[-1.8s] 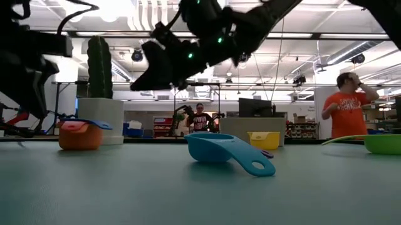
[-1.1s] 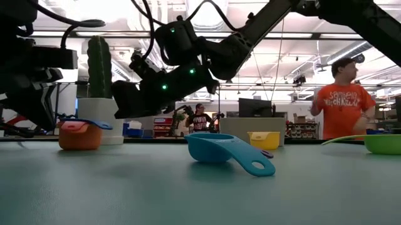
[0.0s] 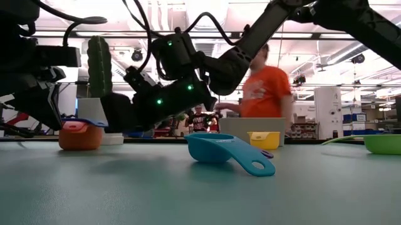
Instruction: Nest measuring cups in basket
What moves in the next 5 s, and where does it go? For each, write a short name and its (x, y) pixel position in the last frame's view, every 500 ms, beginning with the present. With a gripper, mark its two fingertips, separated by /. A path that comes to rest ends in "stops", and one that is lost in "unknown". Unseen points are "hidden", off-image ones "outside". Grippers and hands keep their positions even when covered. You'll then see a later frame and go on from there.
robot's left gripper: (59, 129)/(59, 129) (60, 128)/(60, 128) (64, 127)/(64, 127) (65, 127)/(65, 127) (65, 127)/(65, 127) (66, 126)/(66, 126) (66, 126)/(66, 126) (69, 109)/(69, 109) (105, 2)/(105, 2) outside outside
robot's right gripper: (106, 129)/(106, 129) (96, 123)/(96, 123) (100, 121)/(100, 121) (97, 121)/(97, 121) (98, 121)/(98, 121) (95, 131)/(96, 131) (91, 126)/(91, 126) (96, 104)/(96, 104) (173, 46)/(173, 46) (238, 76)/(238, 76) (237, 90)/(240, 91)

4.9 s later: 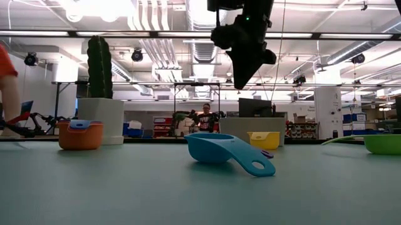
yellow measuring cup: (264, 140) (264, 140) (264, 140) (264, 140) (263, 140) (256, 135) (241, 122) (211, 104) (184, 86) (164, 75) (147, 71)
robot's right gripper: (238, 89)/(239, 90) (238, 110)/(246, 110) (244, 130)/(251, 128) (246, 134)/(253, 132) (249, 139)/(253, 138) (251, 139)/(251, 139) (238, 125)/(238, 125) (200, 98)/(200, 98) (175, 78)/(175, 78) (157, 67)/(157, 67) (138, 63)/(138, 63)

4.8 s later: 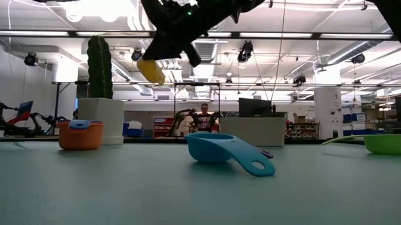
yellow measuring cup: (151, 71) (141, 72) (131, 74) (118, 75) (94, 88) (94, 97) (93, 106) (94, 107) (94, 108) (94, 108) (91, 111)
robot's right gripper: (145, 60)/(145, 60) (133, 66)/(133, 66) (125, 60)/(125, 60) (113, 61)/(113, 61) (88, 73)/(88, 73) (88, 82)/(88, 82) (86, 93)/(86, 93) stops

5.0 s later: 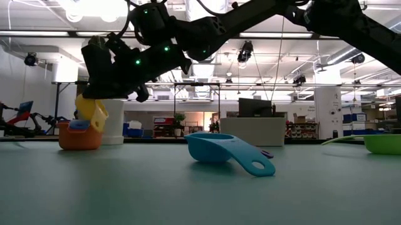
yellow measuring cup: (91, 111) (87, 122) (85, 126) stops
robot's left gripper: outside outside (99, 2)/(99, 2) (46, 78)/(46, 78) (40, 128)/(40, 128) (57, 131)/(57, 131) (58, 131)/(58, 131) (58, 131)/(58, 131) (60, 130)/(60, 130) stops
robot's right gripper: (86, 94)/(88, 95) (88, 90)/(93, 92) (128, 58)/(128, 58) (136, 91)/(136, 91) (130, 91)/(130, 91) (126, 111)/(126, 111) (125, 123)/(125, 123) (118, 124)/(118, 124) (112, 122)/(112, 122) (104, 120)/(104, 120) (104, 115)/(104, 115)

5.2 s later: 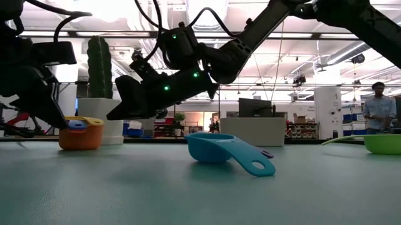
robot's left gripper: (65, 127)/(65, 127) (67, 126)/(67, 126) (67, 126)/(67, 126) (57, 137)/(57, 137) (64, 139)/(64, 139) (66, 137)/(66, 137) (66, 137)/(66, 137) (66, 137)/(66, 137) (67, 137)/(67, 137) stops
robot's right gripper: (108, 116)/(108, 116) (107, 127)/(107, 127) (99, 124)/(99, 124) (103, 123)/(103, 123) (101, 120)/(101, 120) (101, 120)/(101, 120) (99, 120)/(99, 120) (96, 119)/(96, 119) (98, 116)/(98, 116) (97, 126)/(97, 126) (95, 124)/(95, 124)

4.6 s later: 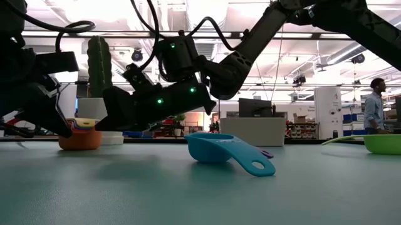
robot's left gripper: (69, 135)/(69, 135) (69, 135)/(69, 135) (68, 117)/(68, 117) outside outside outside outside stops
robot's right gripper: (97, 126)/(97, 126) (96, 125)/(96, 125) (103, 104)/(103, 104) (140, 44)/(140, 44) outside (258, 26)/(258, 26) (329, 75)/(329, 75) (337, 108)/(337, 108) (341, 123)/(339, 122) (345, 132)/(342, 128) (340, 138)/(336, 133)

